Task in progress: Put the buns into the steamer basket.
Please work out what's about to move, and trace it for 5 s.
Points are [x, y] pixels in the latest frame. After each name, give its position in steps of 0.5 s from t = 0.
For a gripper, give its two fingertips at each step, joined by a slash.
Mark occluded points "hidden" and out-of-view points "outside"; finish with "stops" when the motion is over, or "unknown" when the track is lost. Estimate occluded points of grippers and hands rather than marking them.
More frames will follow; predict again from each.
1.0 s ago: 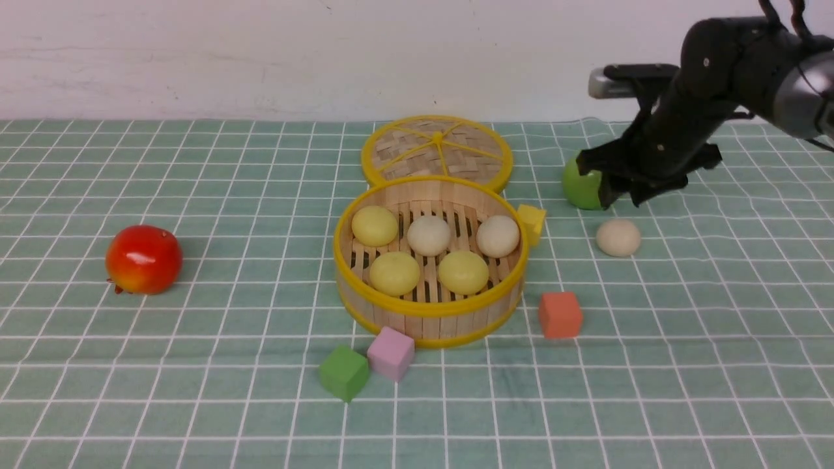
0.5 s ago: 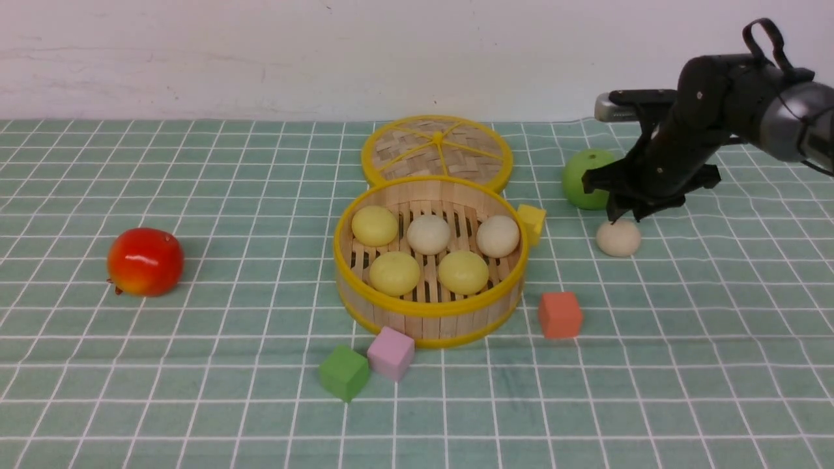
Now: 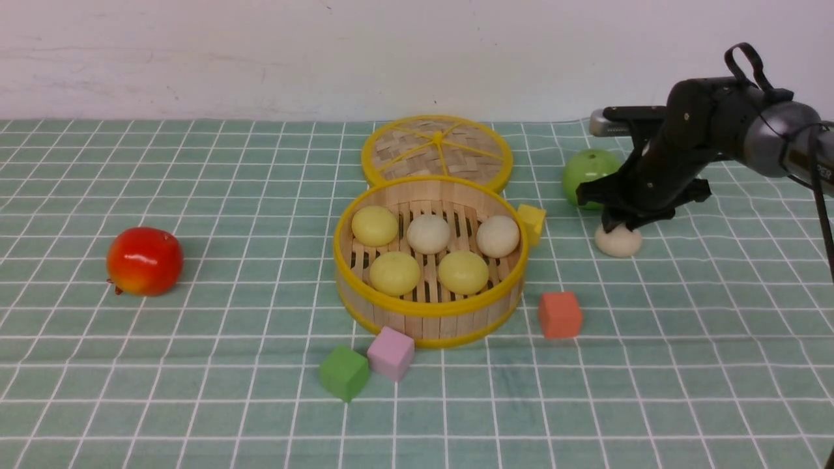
white bun: [618, 237] [580, 204] [540, 195] [498, 204] [457, 212] [461, 216] stops
robot's right gripper: [604, 227]/[625, 226] [612, 216]/[614, 216] [477, 165]/[479, 165] [464, 198]/[467, 198] [470, 163]/[501, 157] [738, 37]/[738, 37] outside outside outside outside outside

